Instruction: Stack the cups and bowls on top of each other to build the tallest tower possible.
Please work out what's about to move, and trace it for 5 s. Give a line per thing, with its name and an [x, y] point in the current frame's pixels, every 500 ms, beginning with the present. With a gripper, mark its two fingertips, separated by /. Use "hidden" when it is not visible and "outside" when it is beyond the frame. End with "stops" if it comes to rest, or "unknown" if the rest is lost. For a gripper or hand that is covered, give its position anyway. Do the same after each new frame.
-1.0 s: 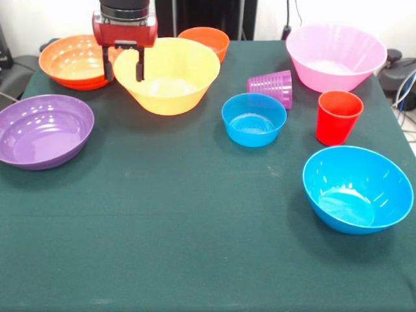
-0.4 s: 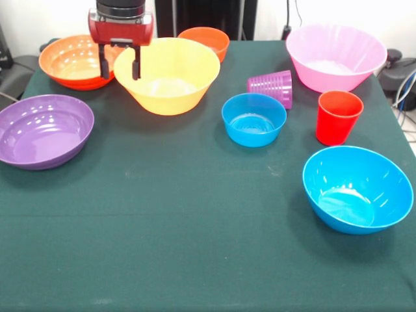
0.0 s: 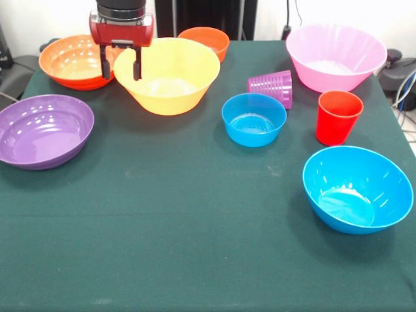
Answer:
large yellow bowl: [166, 75] [167, 75] [176, 73] [180, 71] [182, 73] [183, 73] stops
gripper: [138, 80]/[116, 80] [144, 84]/[124, 85] [155, 90]/[135, 92] [153, 87]/[133, 88] [142, 76]/[122, 76] [140, 75]/[139, 75] [178, 85]/[178, 85] [189, 85]/[189, 85] [195, 86]/[195, 86] [212, 89]/[212, 89] [215, 87]/[215, 87]

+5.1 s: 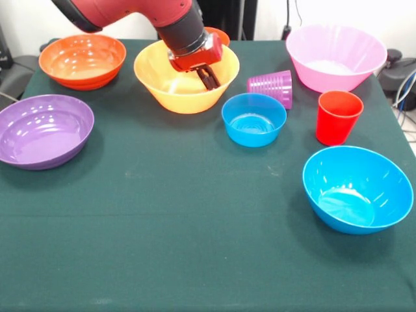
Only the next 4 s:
large yellow bowl: [187, 75] [187, 75] [187, 76] [181, 84] [163, 98] [146, 106] [142, 107] stops
gripper: [215, 87]/[215, 87] [211, 88]/[211, 88] [209, 93]/[209, 93] [196, 110]/[196, 110] [137, 123]/[137, 123] [113, 124]/[113, 124] [105, 122]/[105, 122] [72, 108]/[72, 108] [100, 100]/[100, 100]

